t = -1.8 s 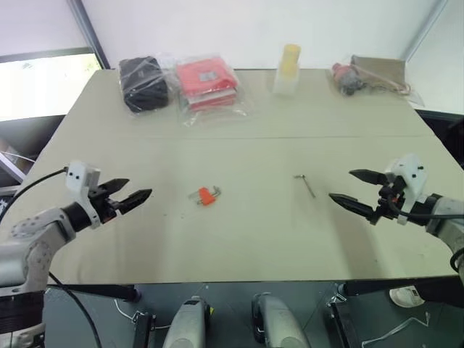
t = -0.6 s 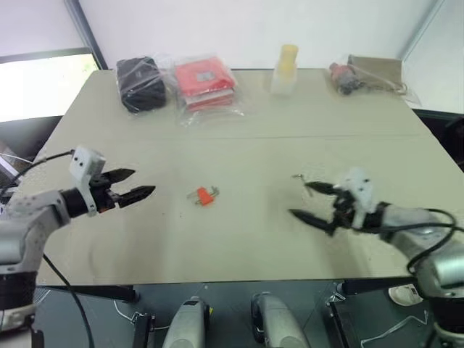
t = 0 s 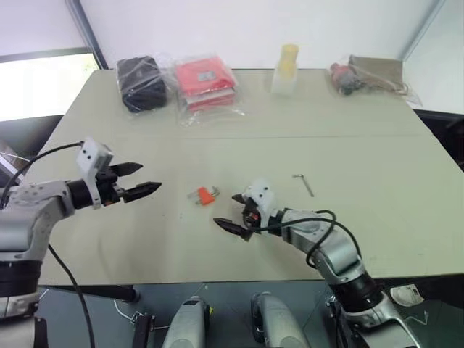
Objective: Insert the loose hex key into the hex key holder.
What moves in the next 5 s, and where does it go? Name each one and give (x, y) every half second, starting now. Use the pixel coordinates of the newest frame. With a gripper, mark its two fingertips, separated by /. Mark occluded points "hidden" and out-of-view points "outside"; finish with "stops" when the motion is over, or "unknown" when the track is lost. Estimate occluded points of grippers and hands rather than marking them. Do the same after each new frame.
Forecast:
orange hex key holder: (205, 196) (196, 195) (194, 194) (192, 194) (206, 180) (232, 156) (257, 133) (255, 133) (252, 136) (236, 147) (234, 155)
left gripper: (144, 166)/(162, 183) (145, 165)/(165, 182) (146, 168)/(167, 184) (145, 170)/(166, 185) (167, 160)/(184, 177) (204, 143)/(216, 161) (241, 125)/(248, 146) (253, 127)/(260, 146) (253, 131)/(258, 143) (240, 144)/(244, 150) (237, 152)/(241, 158)
right gripper: (232, 196)/(213, 219) (204, 194)/(185, 217) (202, 191)/(184, 212) (198, 192)/(190, 204) (213, 177)/(210, 185) (239, 150)/(239, 161) (265, 124)/(268, 136) (268, 122)/(270, 138) (282, 118)/(278, 145) (326, 120)/(307, 153) (313, 152)/(295, 177)

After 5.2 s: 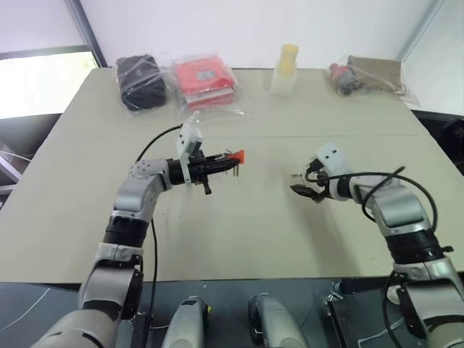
orange hex key holder: (233, 158) (232, 158) (236, 152) (249, 138) (246, 137) (247, 133) (249, 133) (249, 133) (248, 135) stops
silver hex key: (304, 183) (302, 184) (291, 156) (266, 89) (268, 101) (268, 104) (268, 105) (256, 112) (264, 107) stops
left gripper: (236, 155)/(240, 161) (235, 155)/(239, 160) (239, 149)/(243, 155) (252, 135)/(256, 141) (249, 133)/(254, 140) stops
right gripper: (308, 165)/(290, 187) (303, 173)/(295, 181) (293, 144)/(289, 148) (274, 70)/(271, 75) (275, 83)/(272, 87) (275, 85)/(272, 89) (275, 86)/(272, 91) (262, 93)/(259, 97) (270, 87)/(268, 91) stops

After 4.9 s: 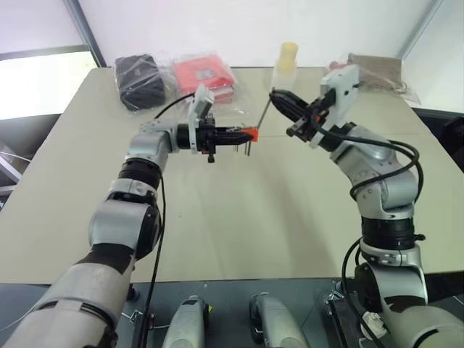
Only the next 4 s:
orange hex key holder: (246, 135) (247, 138) (246, 136) (248, 137) (249, 138) (250, 143) (250, 147) (251, 138) (231, 146)
silver hex key: (265, 110) (264, 110) (267, 109) (267, 111) (266, 113) (263, 120) (261, 126) (260, 141) (239, 149)
left gripper: (249, 131)/(254, 137) (251, 134)/(254, 141) (250, 133)/(254, 138) (251, 133)/(255, 139) (252, 134)/(256, 141) (253, 139)/(256, 146) (253, 143)/(257, 150) (252, 133)/(257, 140) (233, 143)/(236, 149)
right gripper: (272, 90)/(269, 94) (272, 90)/(269, 94) (274, 89)/(271, 94) (274, 91)/(271, 95) (273, 93)/(270, 97) (267, 99)/(264, 104) (262, 104)/(260, 109) (272, 100)/(254, 123) (287, 125)/(275, 153)

